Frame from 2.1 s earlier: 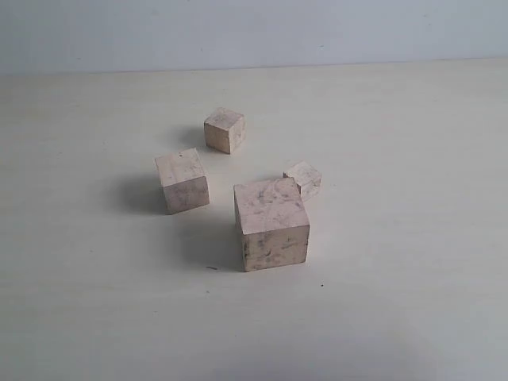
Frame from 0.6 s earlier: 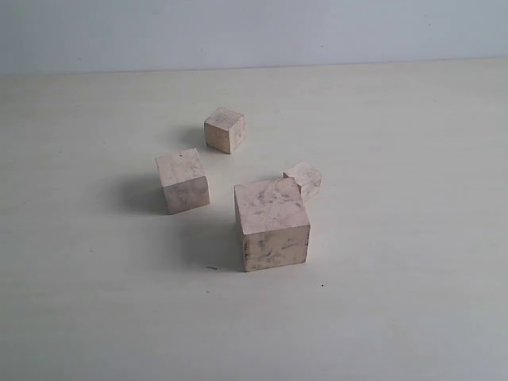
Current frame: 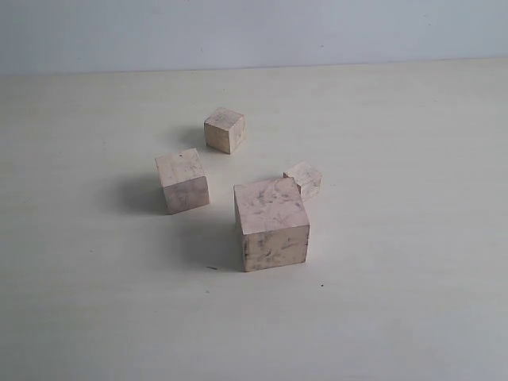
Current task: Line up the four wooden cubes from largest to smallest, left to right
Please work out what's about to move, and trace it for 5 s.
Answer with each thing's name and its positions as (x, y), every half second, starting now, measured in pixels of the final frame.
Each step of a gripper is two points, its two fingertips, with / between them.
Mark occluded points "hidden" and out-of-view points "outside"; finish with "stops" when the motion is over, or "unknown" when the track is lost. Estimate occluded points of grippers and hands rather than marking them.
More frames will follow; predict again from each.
largest wooden cube: (271, 224) (271, 224) (271, 224) (271, 224) (271, 224) (271, 224) (271, 224) (271, 224) (259, 193) (229, 115) (115, 130)
robot's right gripper: outside (331, 159)/(331, 160) (248, 120)/(264, 128) (241, 114)/(260, 121) (167, 219)/(231, 169) (238, 175)/(318, 158) (224, 190)/(301, 182) (216, 194)/(299, 182) (234, 224)/(309, 214) (210, 144)/(272, 124) (98, 154)/(126, 106)

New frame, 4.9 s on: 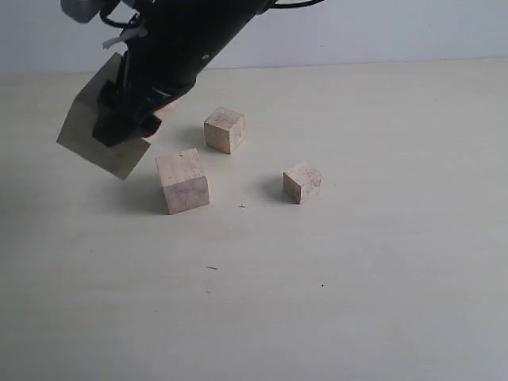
largest wooden cube: (113, 116) (120, 186) (163, 180) (171, 180) (179, 183) (181, 187) stops
second-largest wooden cube: (183, 181) (183, 181) (216, 164) (222, 162) (226, 160) stops
robot's right gripper: (101, 134)/(136, 89) (111, 208)/(130, 158) (155, 198)/(169, 149) (170, 198)/(179, 148) (172, 202)/(181, 152) (175, 212)/(183, 163) (174, 211)/(181, 159) (157, 169)/(169, 112) (210, 101)/(235, 49) (231, 91)/(269, 59) (233, 136)/(266, 104)

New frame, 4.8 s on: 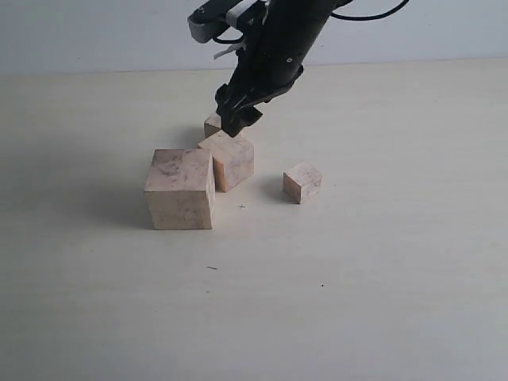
second-largest wooden cube: (227, 160) (227, 160) (227, 160) (227, 160) (227, 160) (227, 160) (243, 177) (251, 192) (232, 199) (230, 196) (229, 194)
robot's right gripper: (228, 131)/(260, 101) (227, 144)/(266, 113) (224, 151)/(261, 119) (220, 166)/(258, 136) (218, 175)/(256, 147) (218, 179)/(256, 152) (229, 177)/(256, 155) (264, 211)/(265, 178) (252, 219)/(249, 185) (248, 219)/(245, 186) (248, 215)/(250, 182)

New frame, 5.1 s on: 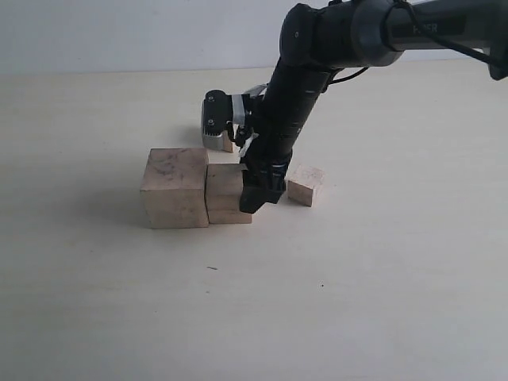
robot's right gripper: (247, 215)/(247, 182) (244, 215)/(241, 182) (241, 214)/(241, 181) (239, 216)/(242, 180) (234, 200)/(239, 158) (236, 108)/(254, 76) (231, 100)/(257, 63) (220, 120)/(243, 88) (214, 120)/(236, 89) (218, 132)/(239, 106) (211, 124)/(231, 99)

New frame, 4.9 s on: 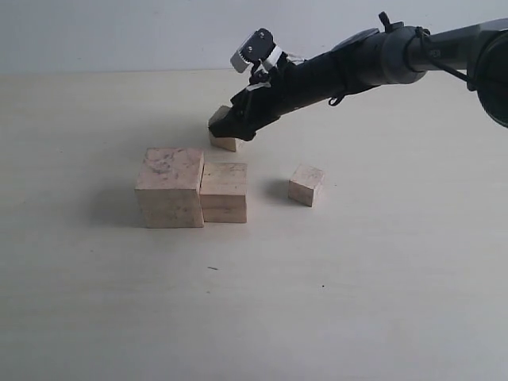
second-smallest wooden cube: (228, 129) (229, 128) (231, 127) (242, 117) (296, 73) (292, 88) (293, 67) (290, 69) (278, 139) (268, 196) (264, 197)
robot's right gripper: (212, 131)/(233, 106) (212, 120)/(231, 94) (215, 138)/(234, 113) (237, 121)/(251, 104) (296, 80)/(302, 63) (293, 89)/(301, 75) (263, 32)/(286, 24) (275, 93)/(295, 68) (270, 197)/(276, 170) (271, 216)/(272, 188) (270, 211)/(270, 182)

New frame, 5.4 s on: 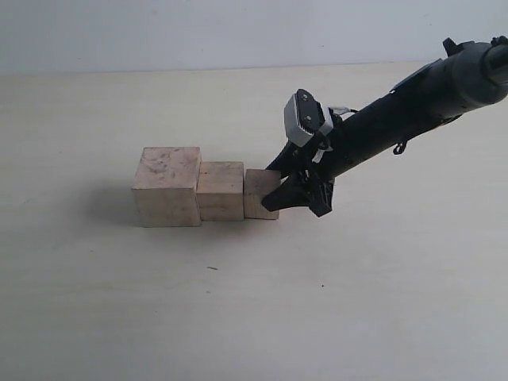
robot's right gripper: (266, 211)/(267, 183) (266, 211)/(266, 183) (264, 211)/(267, 175) (265, 167)/(272, 130) (299, 154)/(316, 122) (315, 163)/(339, 134) (304, 174)/(328, 149) (306, 179)/(327, 151) (300, 192)/(322, 165) (307, 192)/(321, 173) (308, 204)/(307, 179)

